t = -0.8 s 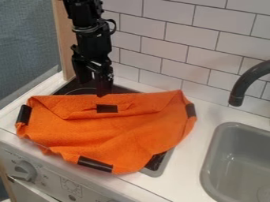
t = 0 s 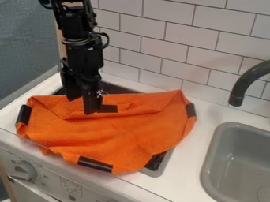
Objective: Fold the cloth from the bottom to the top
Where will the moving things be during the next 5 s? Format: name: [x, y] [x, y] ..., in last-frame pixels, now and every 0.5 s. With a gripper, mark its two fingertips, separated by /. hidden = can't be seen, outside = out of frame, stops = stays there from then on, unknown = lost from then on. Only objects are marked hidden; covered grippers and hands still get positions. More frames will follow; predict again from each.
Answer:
orange cloth with black tape tabs: [108, 128] [108, 128] [108, 128] [108, 128] [108, 128] [108, 127] [108, 126] [108, 121] [108, 115] [108, 112] [108, 111]
black robot gripper: [91, 113]/[73, 100] [100, 137]/[95, 118] [91, 159]/[94, 138] [86, 175]/[93, 152] [88, 178]/[93, 162] [89, 171]/[92, 163] [90, 164]/[92, 160] [97, 129]/[96, 125] [107, 101]/[105, 97] [108, 98]/[106, 95] [110, 96]/[105, 92]

